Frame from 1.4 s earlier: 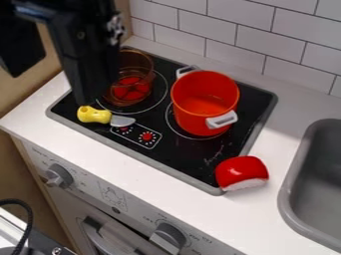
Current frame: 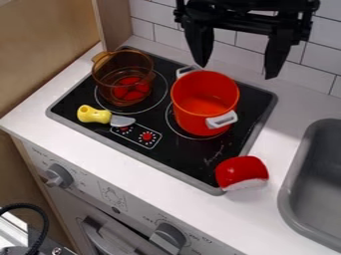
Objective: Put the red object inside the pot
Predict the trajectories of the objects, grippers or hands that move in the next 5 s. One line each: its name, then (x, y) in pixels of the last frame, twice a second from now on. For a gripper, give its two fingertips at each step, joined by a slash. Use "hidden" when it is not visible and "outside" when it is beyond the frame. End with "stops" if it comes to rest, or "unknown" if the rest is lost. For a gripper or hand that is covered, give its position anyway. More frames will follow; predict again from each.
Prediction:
red and white toy sushi: (242, 174) (242, 174) (242, 174) (242, 174) (242, 174) (242, 173) (240, 168) (244, 159) (251, 147) (253, 128) (236, 79)
orange pot with gray handles: (205, 102) (205, 102) (205, 102) (205, 102) (205, 102) (205, 101) (204, 97) (202, 96) stops
black robot gripper: (203, 67)/(270, 78) (220, 72)/(273, 90) (238, 83)/(280, 109) (255, 102)/(292, 136) (251, 128)/(279, 172) (229, 147)/(256, 175) (228, 149)/(245, 180) (228, 146)/(242, 176) (229, 139)/(244, 167) (226, 123)/(242, 149) (208, 74)/(222, 95)

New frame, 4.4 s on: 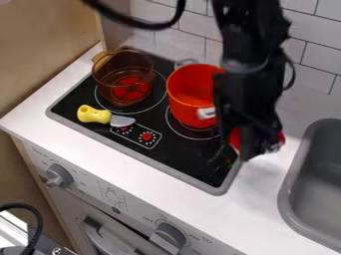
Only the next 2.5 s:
red and white toy sushi: (257, 138) (240, 88) (215, 53) (209, 59) (205, 76) (201, 91)
black robot gripper: (229, 133)/(246, 160) (211, 84)/(226, 105) (190, 51)/(201, 69) (188, 57)/(198, 74) (184, 61)/(199, 80) (180, 63)/(201, 84)

